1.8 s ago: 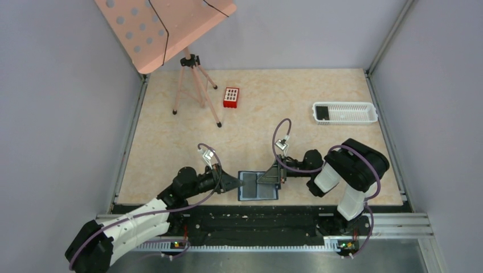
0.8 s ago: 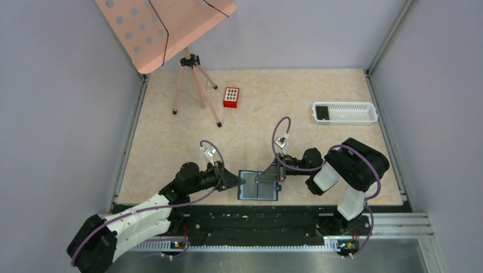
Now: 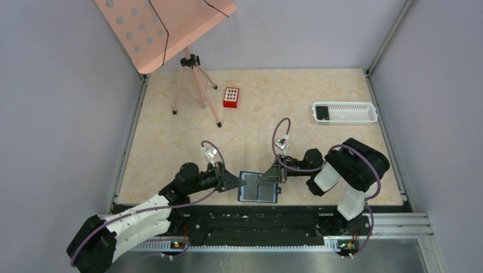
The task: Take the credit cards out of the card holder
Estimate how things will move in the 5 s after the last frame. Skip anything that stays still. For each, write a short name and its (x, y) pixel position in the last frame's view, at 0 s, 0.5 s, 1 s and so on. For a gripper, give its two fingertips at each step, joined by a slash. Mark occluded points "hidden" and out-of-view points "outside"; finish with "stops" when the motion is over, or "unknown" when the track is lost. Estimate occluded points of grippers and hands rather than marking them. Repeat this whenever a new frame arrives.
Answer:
robot's left gripper: (245, 182)/(245, 182) (245, 182)/(245, 182) (246, 181)/(246, 181) (247, 181)/(247, 181) (246, 180)/(246, 180) (245, 178)/(245, 178) (243, 176)/(243, 176) (241, 176)/(241, 176) stops

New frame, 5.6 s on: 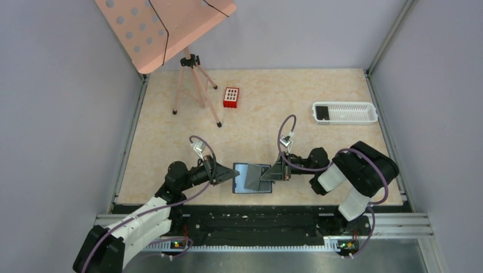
black credit card: (254, 177) (254, 177) (257, 175) (262, 171) (267, 164) (271, 160) (271, 159) (272, 157) (272, 157) (273, 159) (254, 145)
dark grey credit card: (263, 179) (262, 178) (260, 178) (256, 178) (252, 179) (251, 179) hidden hidden hidden hidden (251, 179)
robot's left gripper: (239, 173)/(239, 173) (239, 173)/(239, 173) (237, 171)/(237, 171) (234, 171)/(234, 171) (233, 173)/(233, 173) (229, 165)/(239, 162) (238, 158)/(248, 164) (261, 163)/(270, 177) (264, 158)/(273, 171) (267, 164)/(267, 164) (248, 151)/(248, 151)
robot's right gripper: (261, 178)/(261, 178) (263, 177)/(263, 177) (264, 176)/(264, 176) (270, 165)/(270, 165) (274, 158)/(274, 158) (278, 158)/(278, 158) (278, 156)/(278, 156) (279, 155)/(279, 155) (279, 156)/(279, 156) (279, 156)/(279, 156) (282, 152)/(284, 151)

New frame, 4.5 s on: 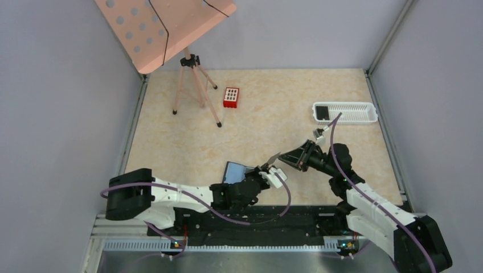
black credit card: (273, 159) (253, 144) (257, 159) (261, 174) (263, 178) (265, 180) (280, 162) (306, 129) (327, 105) stops
robot's left gripper: (267, 164)/(267, 164) (248, 152)/(248, 152) (252, 166)/(252, 166) (254, 177)/(254, 177) (256, 181)/(256, 181) (257, 182)/(257, 182) (253, 175)/(257, 180) (225, 151)/(244, 162) (213, 146)/(234, 159) (210, 144)/(230, 157) (207, 143)/(228, 155)
robot's right gripper: (279, 156)/(279, 157) (282, 152)/(284, 150) (278, 155)/(279, 151) (273, 163)/(273, 159) (269, 175)/(269, 169) (268, 176)/(268, 174) (268, 171)/(268, 171) (296, 117)/(296, 117) (333, 104)/(333, 104) stops

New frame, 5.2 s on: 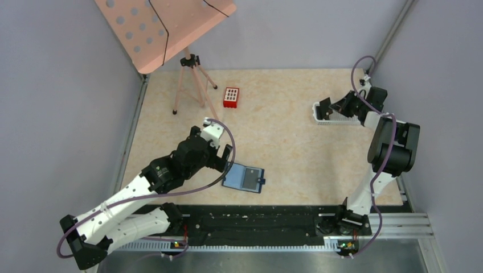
blue card holder: (244, 178) (244, 178) (244, 178) (244, 178) (244, 178) (244, 178) (244, 178) (244, 178) (246, 178) (252, 179) (256, 181)
dark grey credit card: (251, 179) (251, 179) (251, 179) (251, 179) (251, 179) (251, 179) (251, 179) (251, 179) (254, 179) (260, 180) (263, 182)
robot's left gripper: (207, 143)/(228, 155) (207, 143)/(228, 155) (207, 143)/(228, 155) (207, 143)/(228, 154) (207, 143)/(228, 154) (206, 142)/(227, 153) (205, 147)/(226, 155) (218, 169)/(235, 172) (223, 176)/(237, 177) (234, 178)/(238, 179) (240, 181)/(240, 181)
robot's right gripper: (330, 106)/(330, 106) (329, 107)/(329, 107) (328, 110)/(328, 110) (328, 112)/(330, 113) (328, 111)/(330, 112) (327, 111)/(330, 113) (317, 108)/(321, 110) (286, 149)/(292, 151) (266, 168)/(272, 170) (255, 177)/(262, 178) (261, 176)/(269, 177)

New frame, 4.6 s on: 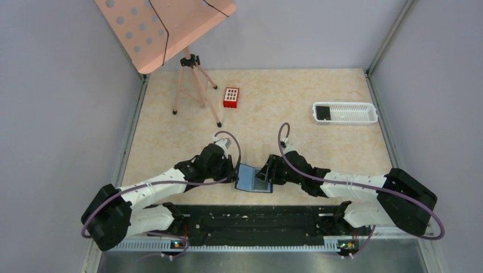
robot's right gripper: (256, 176)/(263, 177) (262, 176)/(270, 178) (262, 175)/(270, 177) (259, 175)/(268, 177) (256, 173)/(263, 174) (261, 177)/(269, 179) (259, 177)/(268, 179) (254, 176)/(262, 177) (248, 175)/(254, 176) (250, 177)/(252, 177) (250, 179)/(253, 180)

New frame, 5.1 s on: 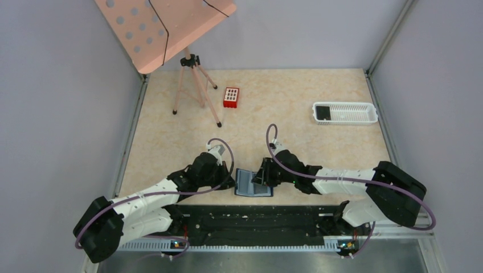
dark grey credit card: (260, 183) (260, 183) (255, 183) (249, 183) (246, 183) (246, 183) (246, 183) (247, 183) (248, 183) (249, 181) (251, 176)
robot's left gripper: (237, 184)/(237, 184) (237, 184)/(237, 184) (237, 184)/(237, 184) (238, 185)/(238, 185) (237, 185)/(237, 185) (238, 185)/(238, 185) (237, 185)/(239, 185) (239, 185)/(243, 185) (243, 186)/(243, 186) (244, 183)/(244, 183) (246, 180)/(246, 180)
robot's right gripper: (252, 181)/(256, 181) (254, 174)/(262, 174) (242, 180)/(254, 180) (241, 182)/(252, 182) (245, 182)/(253, 182) (263, 178)/(271, 178) (247, 179)/(252, 178) (250, 183)/(254, 183) (254, 186)/(258, 186) (259, 180)/(261, 180) (257, 178)/(259, 177)

